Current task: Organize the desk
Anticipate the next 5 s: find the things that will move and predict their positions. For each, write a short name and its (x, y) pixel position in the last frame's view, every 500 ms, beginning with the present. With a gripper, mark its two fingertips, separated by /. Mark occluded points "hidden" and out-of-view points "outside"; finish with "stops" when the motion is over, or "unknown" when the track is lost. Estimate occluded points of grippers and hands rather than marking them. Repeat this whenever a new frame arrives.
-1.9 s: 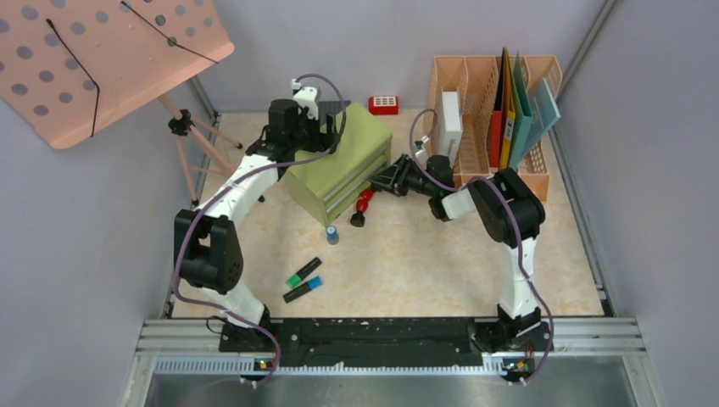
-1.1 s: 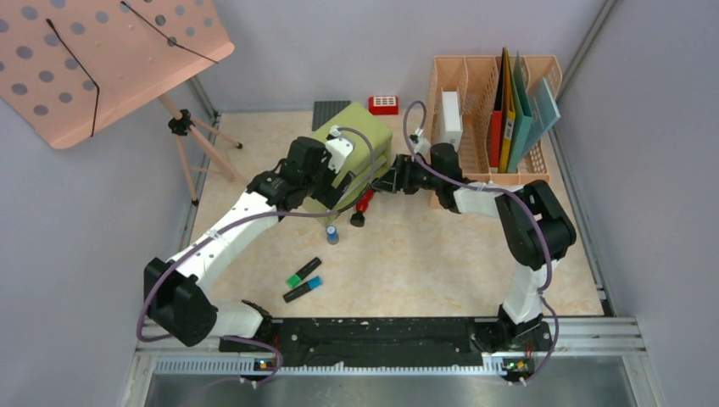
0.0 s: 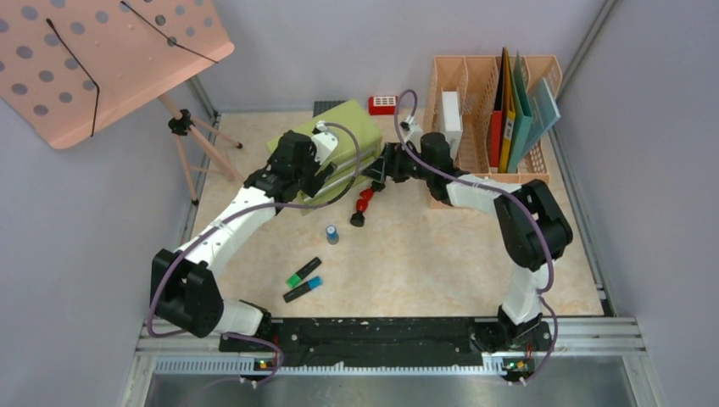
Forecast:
red and black stamp: (359, 214) (359, 217) (364, 220) (373, 221) (383, 223) (394, 225) (403, 225) (414, 225) (424, 225) (431, 224) (436, 224)
red and black stamp: (372, 190) (377, 197) (389, 207) (403, 222) (416, 244) (427, 272) (431, 308) (433, 320) (433, 313) (432, 299) (430, 281)
robot's left gripper: (285, 159)/(312, 179) (285, 158)/(313, 177) (286, 158)/(314, 176) (287, 158)/(315, 175) (289, 156)/(317, 174) (290, 156)/(318, 173) (291, 156)/(319, 173) (292, 155)/(320, 171) (296, 153)/(325, 168) stops
robot's right gripper: (363, 173)/(378, 171) (354, 182)/(362, 187) (351, 180)/(358, 185) (351, 174)/(355, 179) (350, 171)/(353, 176) (351, 174)/(352, 176) (351, 172)/(353, 175) (359, 174)/(361, 178) (359, 168)/(361, 171) stops

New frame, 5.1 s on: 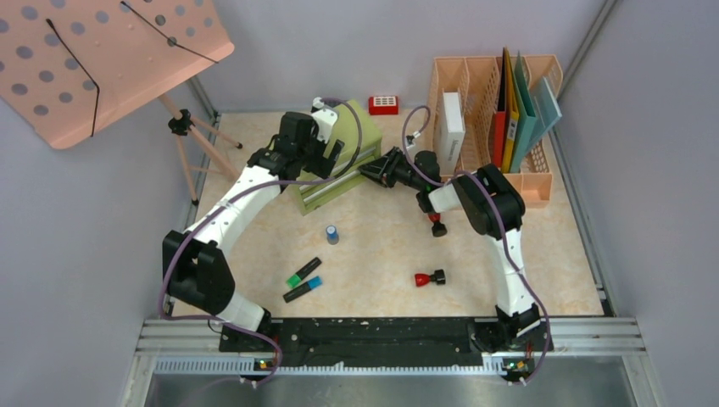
red and black stamp: (437, 224) (437, 224) (437, 224) (437, 224) (437, 224) (437, 224) (436, 224) (431, 225) (423, 225) (415, 226) (409, 226)
red and black stamp: (430, 278) (429, 272) (430, 275) (431, 282) (432, 292) (433, 303) (433, 310) (433, 301) (433, 304) stops
robot's right gripper: (360, 167)/(362, 171) (361, 166)/(363, 170) (361, 165)/(362, 168) (362, 166)/(363, 167) (363, 167)/(364, 168) (363, 169)/(365, 171) (360, 171)/(362, 175) (349, 173)/(351, 177) stops

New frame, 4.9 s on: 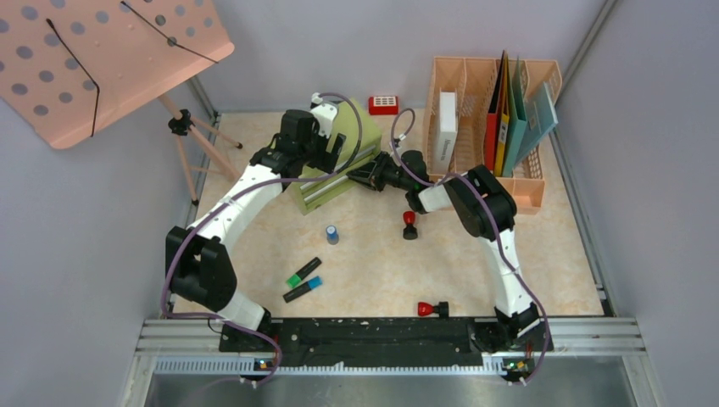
red and black stamp: (409, 226) (409, 226) (413, 226) (418, 225) (423, 225) (423, 225) (420, 224) (416, 220) (410, 216) (409, 211) (407, 210)
robot's left gripper: (305, 147)/(333, 160) (305, 147)/(333, 160) (305, 147)/(333, 160) (305, 147)/(334, 160) (291, 158)/(320, 174) (321, 186)/(338, 215) (349, 195)/(354, 220) (350, 190)/(352, 209) (343, 177)/(345, 193) (343, 175)/(345, 187) (343, 174)/(344, 184)
robot's right gripper: (347, 175)/(348, 177) (348, 176)/(349, 177) (350, 182)/(350, 182) (346, 183)/(352, 188) (357, 184)/(367, 181) (378, 155)/(389, 148) (392, 136)/(404, 128) (399, 137)/(411, 131) (400, 138)/(412, 131) (404, 136)/(416, 130) (406, 140)/(418, 133)

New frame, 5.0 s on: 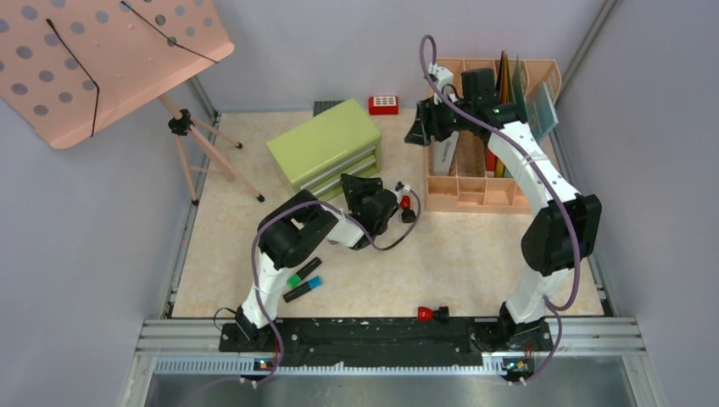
robot's left gripper: (343, 174)/(344, 184) (343, 172)/(344, 180) (342, 173)/(343, 177) (343, 173)/(344, 177) (344, 175)/(344, 179) (347, 180)/(347, 184) (347, 181)/(348, 185) (347, 181)/(348, 185) (347, 181)/(348, 185) (348, 182)/(349, 186) (353, 188)/(353, 192)
robot's right gripper: (406, 140)/(418, 133) (407, 140)/(419, 134) (408, 140)/(420, 134) (408, 139)/(420, 133) (408, 139)/(419, 133) (408, 142)/(419, 136) (394, 148)/(403, 141) (373, 171)/(381, 163) (353, 177)/(359, 169) (339, 180)/(345, 173) (338, 184)/(343, 178)

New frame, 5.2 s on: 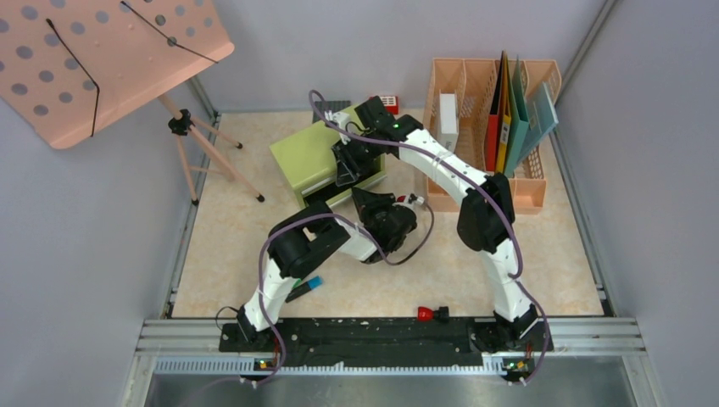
robot's left gripper: (354, 190)/(355, 194) (358, 192)/(358, 199) (366, 185)/(368, 201) (353, 180)/(362, 201) (300, 183)/(319, 205) (290, 159)/(316, 179) (290, 159)/(315, 178) (290, 159)/(316, 178) (289, 159)/(314, 178) (274, 151)/(302, 167) (270, 149)/(299, 164)
robot's right gripper: (338, 183)/(343, 178) (338, 183)/(343, 178) (340, 181)/(346, 174) (351, 154)/(361, 143) (386, 187)/(402, 170) (400, 209)/(416, 193) (400, 213)/(413, 199) (408, 226)/(420, 214) (415, 228)/(418, 225) (406, 223)/(411, 216) (388, 206)/(404, 194)

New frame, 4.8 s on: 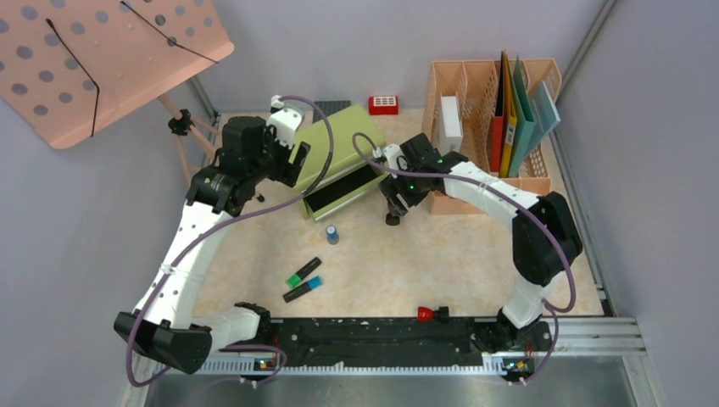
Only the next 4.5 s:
red and black stamp: (393, 211) (393, 211) (394, 209) (389, 202) (374, 176) (364, 184) (358, 187) stops
robot's left gripper: (271, 149)/(300, 164) (270, 149)/(298, 164) (269, 150)/(298, 164) (264, 151)/(293, 162) (245, 148)/(276, 154) stops
robot's right gripper: (394, 212)/(408, 198) (386, 209)/(401, 201) (395, 220)/(406, 214) (398, 219)/(405, 211) (379, 185)/(382, 173) (374, 188)/(372, 176) (363, 182)/(360, 170) (359, 183)/(355, 172) stops

